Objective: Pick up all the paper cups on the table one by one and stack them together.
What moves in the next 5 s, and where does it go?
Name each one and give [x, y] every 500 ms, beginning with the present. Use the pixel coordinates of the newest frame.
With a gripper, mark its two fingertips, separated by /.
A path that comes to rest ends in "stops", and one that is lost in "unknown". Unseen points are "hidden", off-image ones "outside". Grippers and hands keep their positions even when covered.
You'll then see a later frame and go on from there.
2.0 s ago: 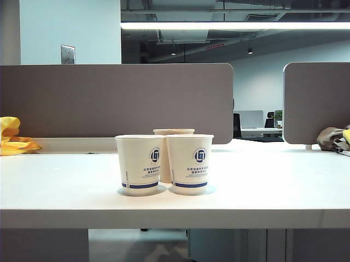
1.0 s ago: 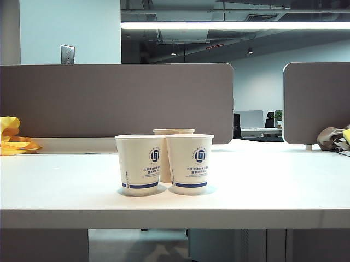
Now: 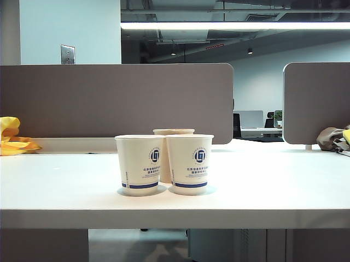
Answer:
white paper cup with blue logo: [190, 164] [190, 164] [190, 164] [190, 164] [190, 164] [190, 164] [190, 164] [190, 164] [194, 161] [195, 116] [179, 94]
robot's left gripper: outside outside [32, 34]/[35, 31] [53, 87]/[59, 83] [73, 92]/[86, 83] [75, 118]/[87, 111] [88, 133]/[100, 126] [101, 127]/[113, 120] [115, 139]/[127, 132] [117, 139]/[129, 132] [119, 138]/[131, 131]
robot's right gripper: outside outside [270, 18]/[271, 20] [219, 80]/[226, 85] [207, 94]/[218, 99] [201, 119]/[211, 124] [201, 125]/[212, 129] [200, 143]/[211, 146] [202, 143]/[204, 144] [206, 115]/[207, 116] [187, 79]/[189, 80]

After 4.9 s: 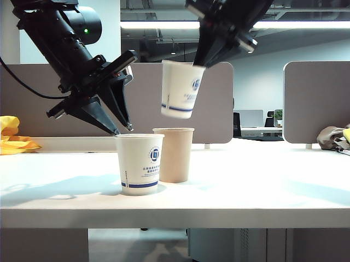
white paper cup with blue logo: [181, 89] [174, 115] [173, 144] [173, 148] stops
white paper cup with blue logo: [139, 164] [139, 164] [135, 164] [144, 151] [151, 131] [158, 111] [165, 109] [172, 137] [173, 141] stops
robot's left gripper: [119, 138]/[131, 131] [120, 144]/[132, 137] [121, 152]/[129, 147] [124, 150]/[127, 149] [130, 81]/[133, 80] [142, 70]/[144, 69] [146, 109]/[148, 108] [147, 100]/[157, 94] [148, 84]/[150, 83] [137, 13]/[139, 11] outside
robot's right gripper: [191, 69]/[193, 70] [181, 96]/[183, 97] [178, 97]/[185, 100] [181, 94]/[188, 97] [206, 89]/[210, 90] [222, 40]/[223, 41] [229, 29]/[230, 30] [229, 29]/[230, 29] [225, 27]/[226, 27] outside outside

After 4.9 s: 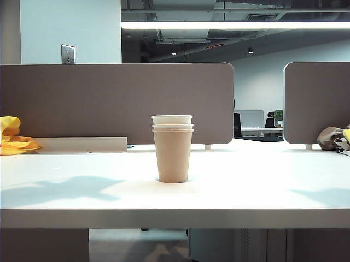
robot's right gripper: outside outside outside outside outside outside [342, 88]/[343, 89] [339, 104]/[341, 104] [338, 106]/[340, 107] [339, 107]/[340, 108] [341, 102]/[343, 103]

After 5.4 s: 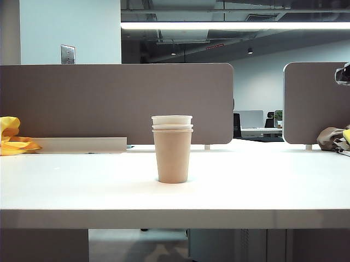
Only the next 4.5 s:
robot's right gripper: [345, 77]/[346, 78] [346, 89]/[348, 90] outside outside outside outside outside stops

